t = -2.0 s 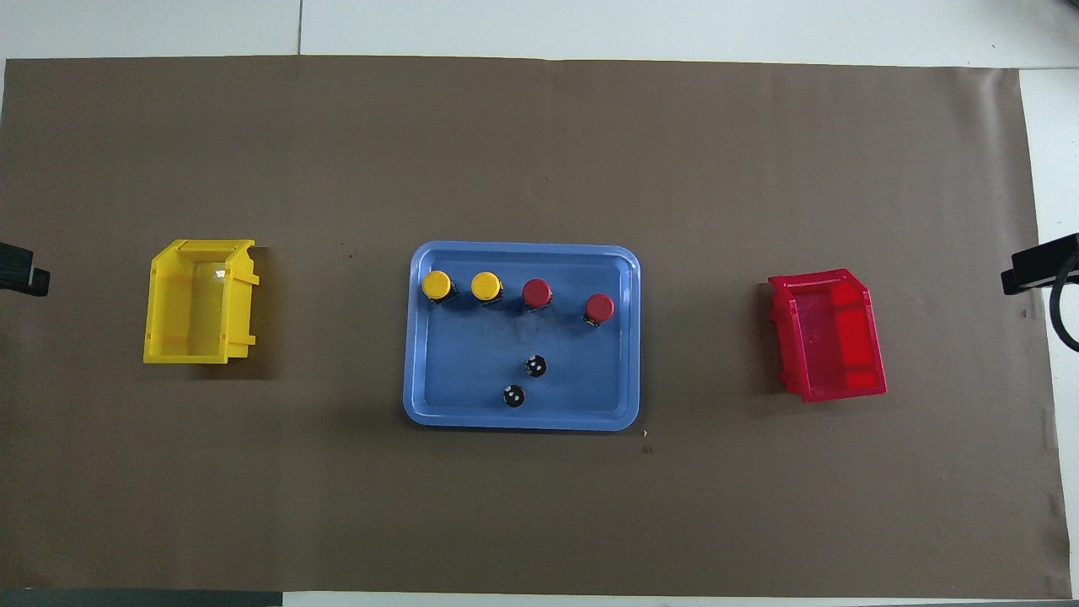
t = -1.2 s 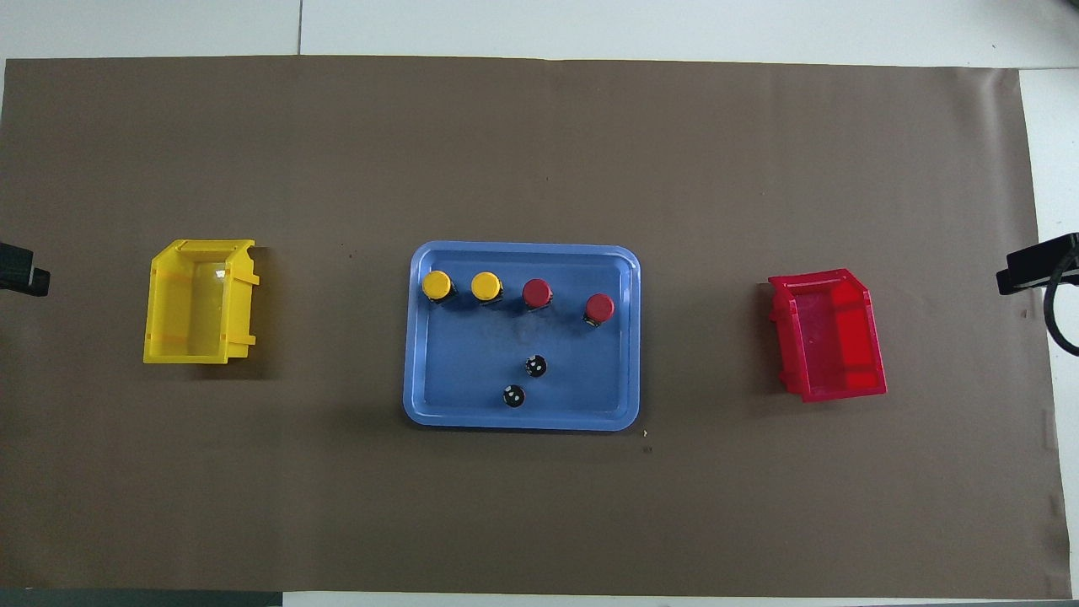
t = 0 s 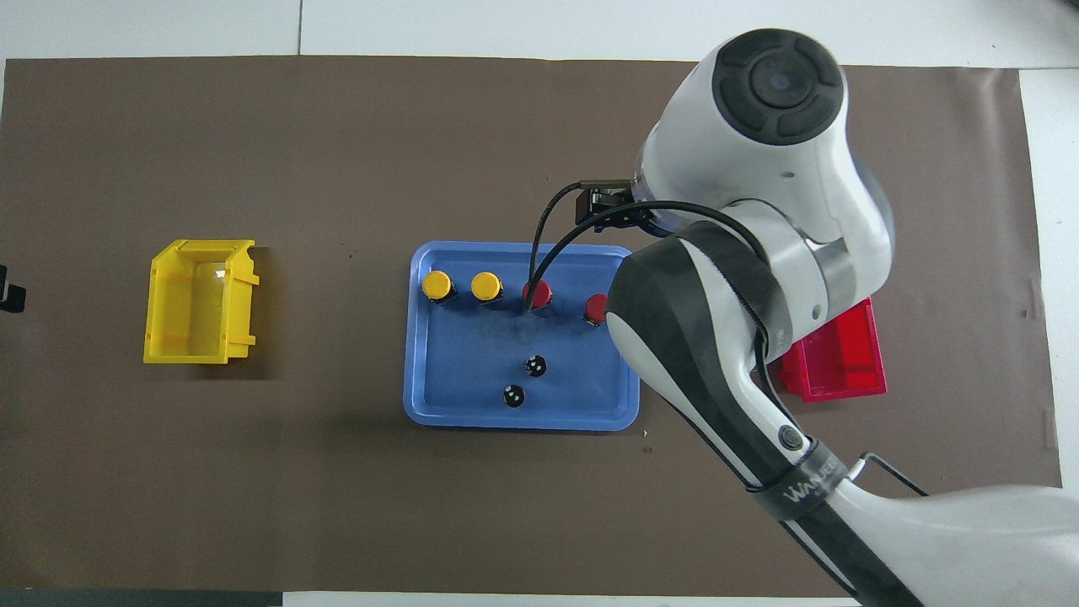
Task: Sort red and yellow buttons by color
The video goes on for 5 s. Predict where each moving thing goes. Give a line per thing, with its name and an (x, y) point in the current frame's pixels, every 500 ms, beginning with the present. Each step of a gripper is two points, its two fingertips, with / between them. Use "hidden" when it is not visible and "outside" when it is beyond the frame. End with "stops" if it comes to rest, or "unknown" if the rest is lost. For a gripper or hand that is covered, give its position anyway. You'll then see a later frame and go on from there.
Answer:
red push button: (599, 310) (599, 310) (599, 310) (599, 310) (600, 309) (620, 290) hidden hidden hidden hidden hidden
yellow push button: (437, 287) (437, 287) (437, 287) (437, 287) (437, 287) (437, 287) (437, 287) (437, 287) (437, 287) (437, 287) (382, 284)
robot's left gripper: (11, 297)/outside (28, 310)/outside (42, 308)/outside (46, 308)/outside (162, 274)/(78, 286) (378, 241)/(317, 256) (438, 257)/(385, 272) (456, 274)/(405, 287) (455, 276)/(408, 288) (453, 277)/(411, 287) (445, 280)/(418, 287)
robot's right gripper: (687, 223)/(610, 220) (635, 271)/(571, 271) (625, 294)/(567, 296) (623, 301)/(574, 303) (615, 303)/(582, 304) (651, 273)/(622, 274) (848, 260)/(815, 267) (866, 303)/(837, 311) (856, 325)/(828, 332) (842, 347)/(816, 353) (852, 347)/(809, 357)

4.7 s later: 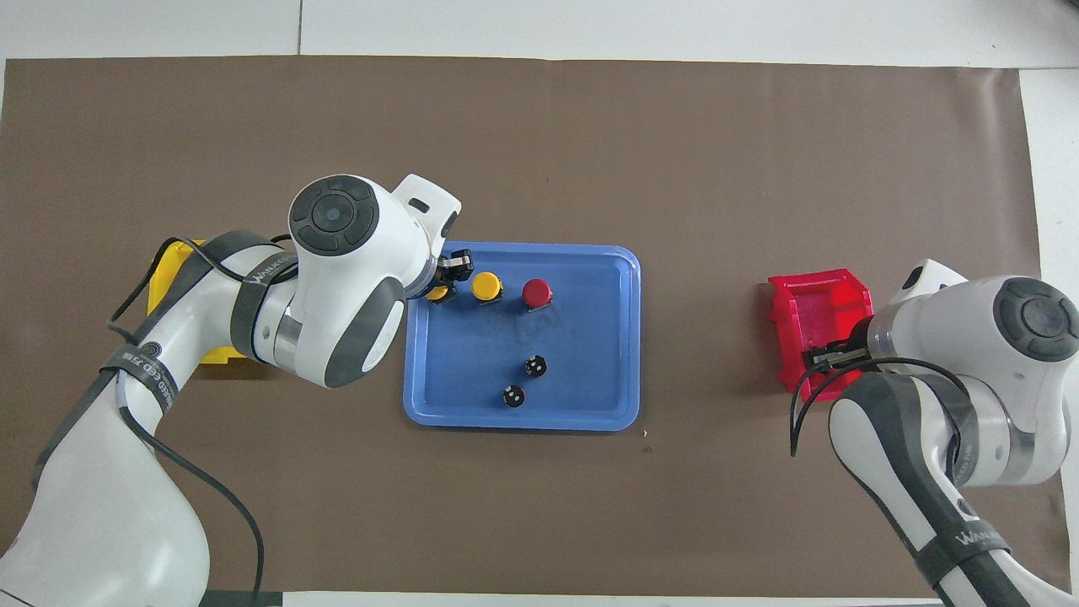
red push button: (536, 295) (536, 295) (536, 295) (536, 295) (536, 295) hidden hidden hidden hidden (690, 242) hidden
yellow push button: (437, 287) (332, 282) (219, 279) (172, 291) (183, 307) (191, 324) (194, 336) (194, 339) (194, 339) hidden hidden
robot's left gripper: (449, 278)/(415, 287) (431, 283)/(404, 291) (215, 265)/(182, 269) (169, 282)/(137, 281) (166, 299)/(136, 296) (196, 327)/(169, 324) (197, 329)/(170, 327) (195, 326)/(162, 323) (124, 298)/(45, 292) (312, 254)/(236, 263) (476, 259)/(412, 274)
robot's right gripper: (845, 349)/(813, 357) (858, 338)/(815, 349) (836, 272)/(780, 281) (641, 262)/(578, 263) (576, 265)/(519, 264) (569, 279)/(516, 280) (565, 284)/(519, 285) (560, 288)/(517, 289) (557, 281)/(530, 282) (707, 223)/(674, 226) (883, 231)/(851, 238)

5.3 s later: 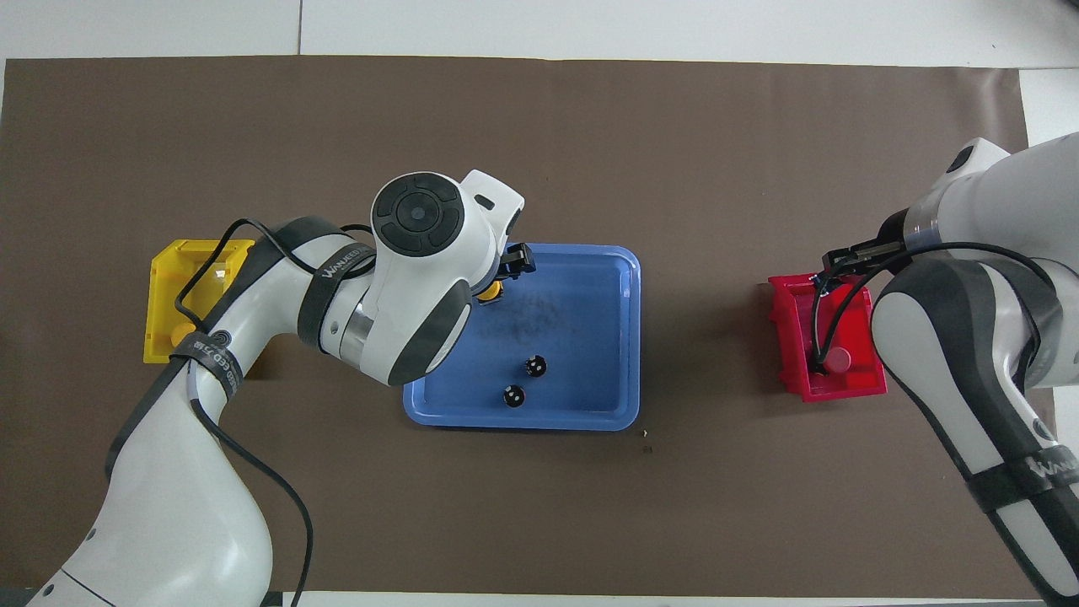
yellow push button: (486, 287) (486, 287) (486, 287) (460, 280) (276, 242) (135, 234) (158, 254) (175, 276) (196, 278) stops
robot's left gripper: (508, 270)/(446, 285) (513, 277)/(453, 291) (499, 281)/(467, 289) (486, 278)/(459, 287) (294, 234)/(261, 239) (124, 219)/(90, 221) (159, 249)/(128, 247) (176, 270)/(146, 269) (199, 277)/(170, 276) (204, 277)/(173, 277) (196, 272)/(156, 272)
robot's right gripper: (861, 260)/(832, 266) (843, 288)/(816, 293) (835, 307)/(809, 312) (837, 307)/(806, 313) (868, 294)/(820, 304) (1005, 287)/(917, 301) outside/(1000, 268) outside/(1019, 268) outside/(1019, 274) stops

